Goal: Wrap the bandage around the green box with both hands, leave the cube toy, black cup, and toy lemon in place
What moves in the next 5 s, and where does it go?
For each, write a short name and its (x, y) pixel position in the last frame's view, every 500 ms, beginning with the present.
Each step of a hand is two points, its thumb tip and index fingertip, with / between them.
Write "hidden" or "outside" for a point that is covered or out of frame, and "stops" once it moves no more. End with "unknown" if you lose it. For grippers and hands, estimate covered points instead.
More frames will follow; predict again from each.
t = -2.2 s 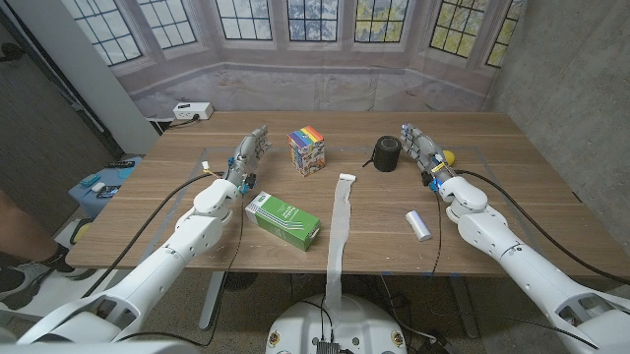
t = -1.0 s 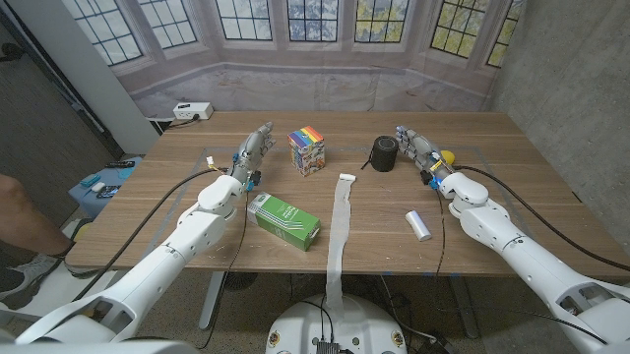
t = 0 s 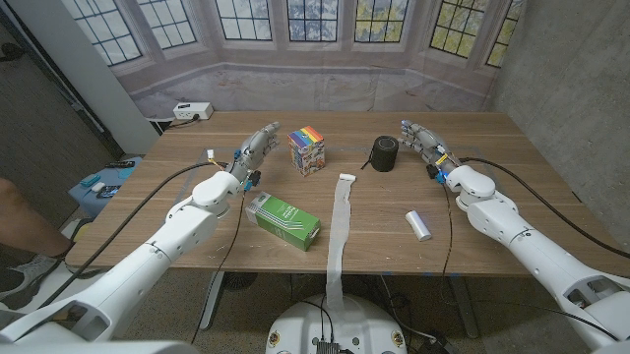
left robot hand: (278, 144)/(279, 124) (273, 146)/(276, 126) (269, 147)/(273, 128) (269, 147)/(276, 130) (271, 150)/(278, 135) (273, 155)/(280, 143) (276, 161)/(282, 149) (275, 170)/(281, 155) (269, 177)/(279, 160) (263, 184)/(277, 164) (256, 191)/(277, 167)
right robot hand: (399, 141)/(403, 122) (400, 139)/(405, 120) (402, 138)/(406, 120) (404, 138)/(408, 120) (406, 139)/(409, 121) (407, 140)/(410, 122) (408, 140)/(412, 122) (411, 140)/(415, 121) (413, 140)/(417, 121) (415, 140)/(420, 121) (418, 141)/(423, 123)

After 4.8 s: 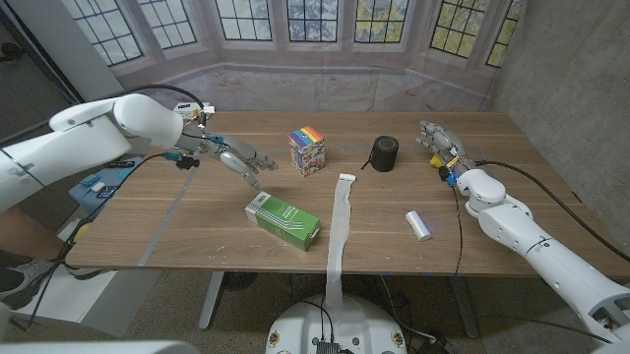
left robot hand: (259, 189)/(277, 166) (252, 194)/(276, 169) (247, 196)/(275, 171) (246, 201)/(276, 174) (247, 208)/(277, 178) (250, 212)/(280, 181) (253, 214)/(282, 183) (254, 217)/(282, 188) (255, 220)/(282, 193) stops
right robot hand: (416, 140)/(421, 122) (420, 143)/(425, 124) (424, 145)/(428, 128) (427, 147)/(431, 129) (430, 147)/(434, 130) (431, 147)/(436, 129) (433, 146)/(438, 128) (434, 147)/(440, 130) (436, 149)/(442, 131) (437, 152)/(444, 135) (439, 154)/(447, 137)

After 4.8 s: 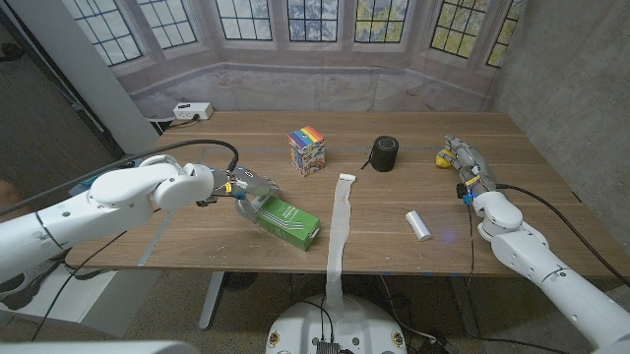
green box: (282, 220) (282, 220) (283, 221) (283, 222) (282, 223) (281, 222) (280, 218) (283, 215) (286, 212) (291, 209) (294, 207)
left robot hand: (256, 221)/(281, 195) (255, 221)/(279, 195) (254, 221)/(276, 195) (253, 221)/(276, 195) (253, 221)/(276, 197) (252, 221)/(275, 196) (250, 217)/(273, 193) (253, 214)/(276, 190) (257, 212)/(279, 187) (261, 210)/(283, 184) (265, 208)/(286, 182)
right robot hand: (439, 153)/(446, 137) (440, 154)/(448, 139) (440, 152)/(447, 135) (439, 150)/(446, 133) (438, 149)/(444, 132) (435, 148)/(441, 130) (432, 146)/(437, 128) (428, 145)/(432, 127) (423, 146)/(424, 128) (418, 148)/(415, 132) (416, 148)/(409, 134)

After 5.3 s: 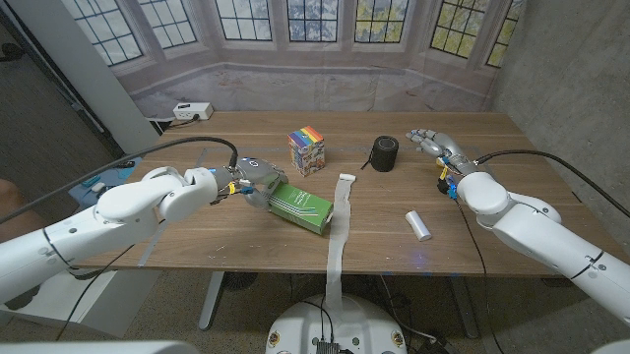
right robot hand: (416, 148)/(407, 135) (411, 147)/(400, 138) (398, 149)/(391, 140) (385, 151)/(383, 142) (371, 153)/(375, 145) (366, 155)/(370, 146) (361, 157)/(365, 147) (355, 159)/(358, 152) (351, 164)/(353, 158) (347, 169)/(351, 162) (344, 173)/(349, 165)

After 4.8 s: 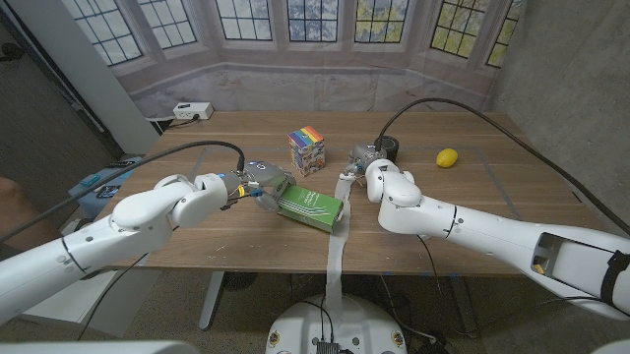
green box: (306, 206) (306, 206) (306, 208) (307, 209) (309, 210) (310, 211) (311, 211) (312, 211) (314, 209) (317, 208) (320, 206)
left robot hand: (279, 209)/(295, 182) (279, 210)/(295, 182) (279, 212)/(295, 184) (280, 213)/(297, 184) (281, 214)/(298, 185) (282, 214)/(299, 186) (283, 214)/(300, 186) (284, 214)/(301, 186) (286, 214)/(303, 184) (290, 213)/(306, 184) (293, 212)/(308, 183)
right robot hand: (345, 172)/(349, 164) (343, 175)/(348, 167) (342, 176)/(346, 169) (342, 177)/(346, 170) (342, 177)/(345, 171) (342, 178)/(345, 172) (341, 177)/(345, 171) (341, 175)/(345, 169) (339, 170)/(343, 164) (335, 165)/(339, 159) (332, 160)/(336, 155)

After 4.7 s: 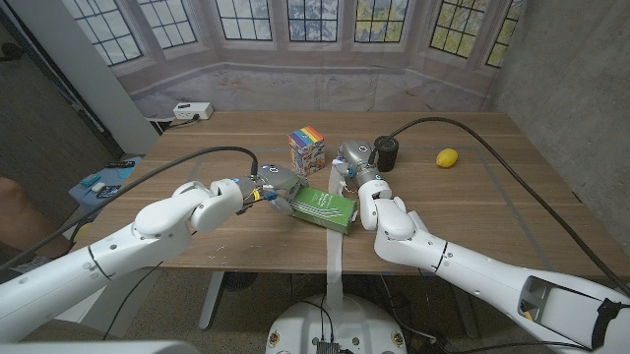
green box: (319, 207) (321, 206) (324, 204) (326, 202) (329, 201) (332, 200) (335, 198) (340, 193) (344, 191) (348, 190) (350, 188)
white bandage strip: (335, 235) (334, 233) (334, 232) (334, 230) (334, 228) (334, 226) (334, 225) (337, 224) stops
left robot hand: (291, 212)/(307, 184) (294, 211)/(309, 182) (296, 210)/(311, 181) (299, 208)/(312, 180) (301, 207)/(314, 178) (304, 206)/(316, 177) (307, 205)/(319, 175) (313, 201)/(323, 172) (317, 199)/(326, 170) (320, 198)/(329, 168) (324, 197)/(333, 166)
right robot hand: (334, 163)/(338, 157) (331, 159)/(335, 153) (328, 154)/(332, 148) (325, 150)/(329, 144) (323, 145)/(327, 139) (321, 141)/(325, 135) (320, 138)/(324, 132) (322, 138)/(326, 133) (323, 138)/(327, 132) (326, 139)/(331, 132) (332, 139)/(336, 132)

